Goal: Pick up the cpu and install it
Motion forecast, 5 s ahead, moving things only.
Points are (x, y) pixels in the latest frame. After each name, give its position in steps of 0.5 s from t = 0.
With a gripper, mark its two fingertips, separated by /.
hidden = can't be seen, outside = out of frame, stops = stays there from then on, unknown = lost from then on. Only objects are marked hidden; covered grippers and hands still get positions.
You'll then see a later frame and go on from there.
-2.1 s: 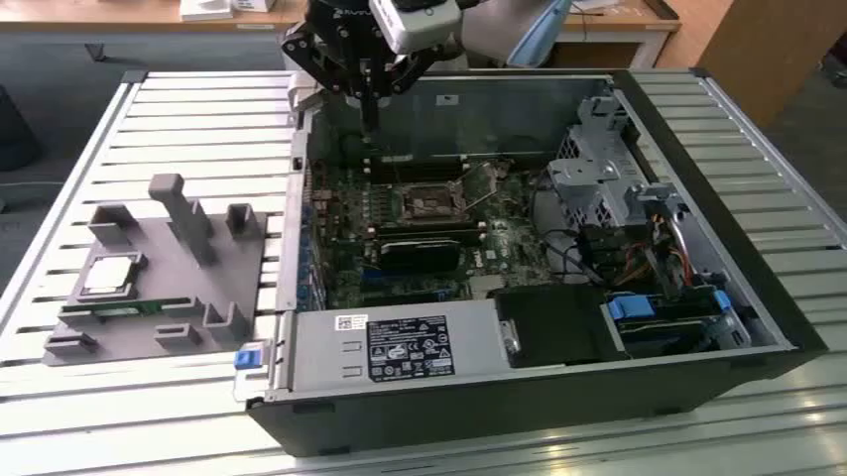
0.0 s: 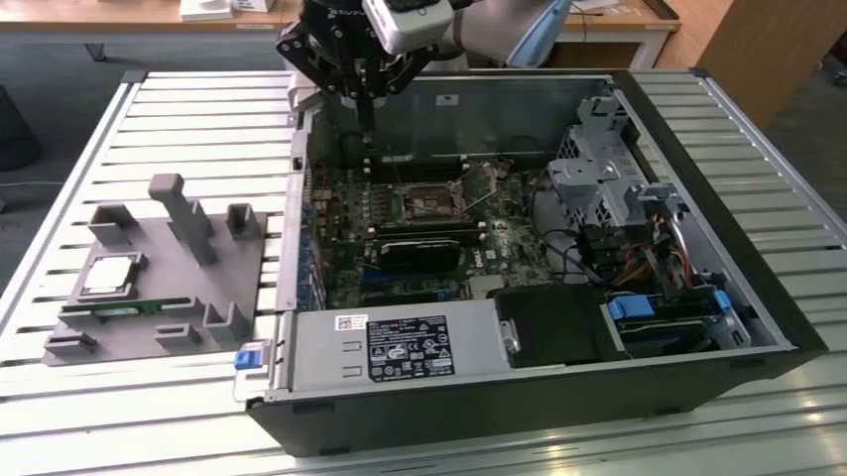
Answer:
gripper: (369, 138)/(368, 138) (367, 138)/(367, 138) (366, 138)/(366, 138) (364, 138)/(364, 138) (362, 139)/(362, 139) (359, 139)/(359, 139) (357, 139)/(357, 139) stops

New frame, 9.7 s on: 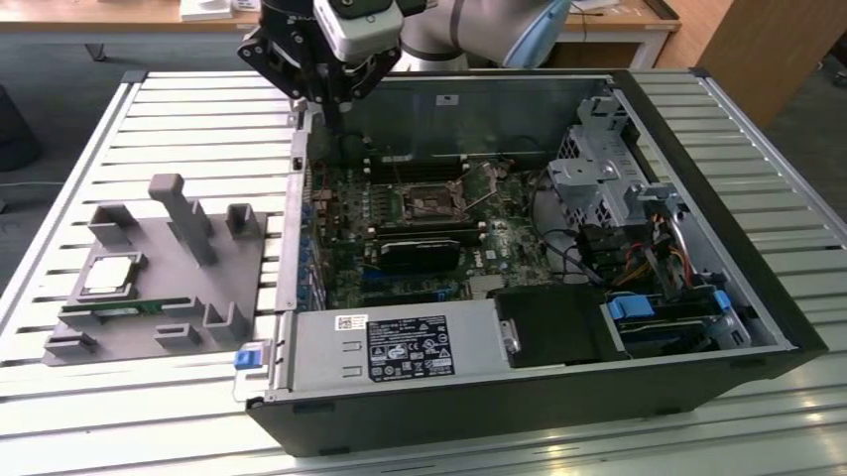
gripper: (338, 142)/(337, 142) (335, 143)/(335, 143) (333, 143)/(332, 143) (331, 144)/(331, 144) (330, 144)/(329, 144) (328, 145)/(327, 145) (326, 145)/(325, 145) (323, 145)/(323, 145) (321, 146)/(320, 146) (317, 146)/(316, 146) (313, 147)/(312, 147)

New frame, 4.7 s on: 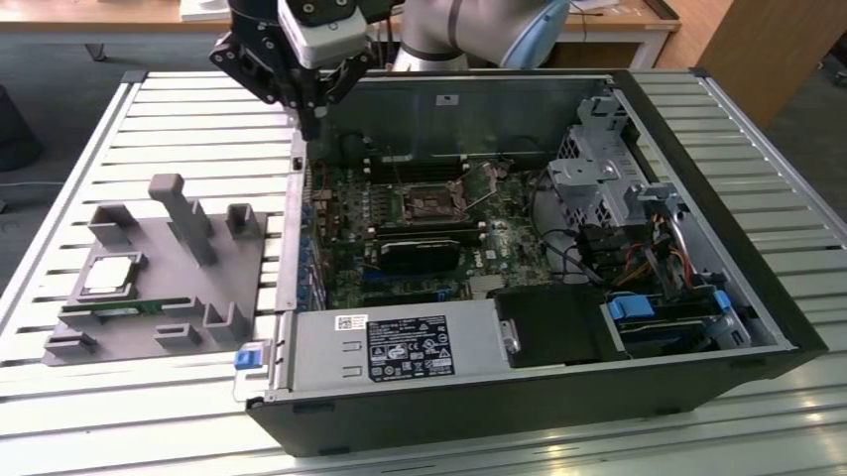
gripper: (315, 147)/(315, 147) (312, 147)/(311, 147) (309, 148)/(308, 148) (306, 148)/(305, 148) (303, 149)/(302, 149) (301, 149)/(300, 149) (299, 149)/(299, 149) (297, 150)/(296, 150) (293, 150)/(293, 150) (287, 151)/(286, 151) (278, 152)/(277, 152)

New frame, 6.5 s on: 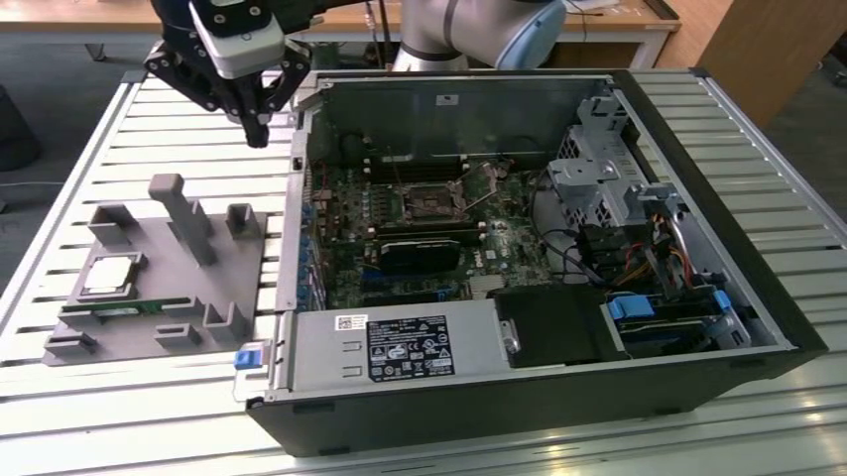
gripper: (264, 154)/(263, 154) (259, 154)/(258, 154) (255, 155)/(254, 155) (250, 155)/(249, 155) (245, 156)/(245, 156) (241, 156)/(240, 156) (237, 157)/(237, 157) (233, 157)/(232, 157) (230, 158)/(229, 158) stops

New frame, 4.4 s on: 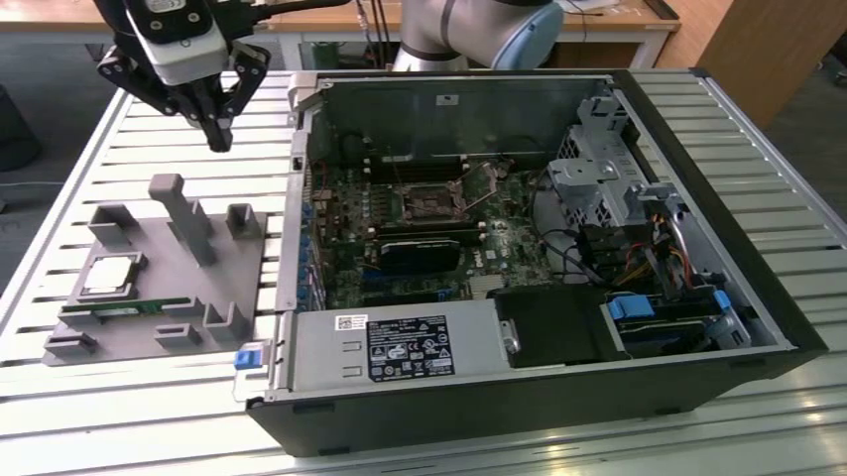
gripper: (227, 158)/(226, 158) (223, 159)/(223, 159) (221, 159)/(220, 159) (218, 160)/(217, 160) (215, 160)/(214, 160) (211, 161)/(211, 161) (206, 161)/(206, 161) (198, 162)/(197, 162) (190, 163)/(189, 163) (184, 164)/(183, 164) (179, 165)/(178, 165)

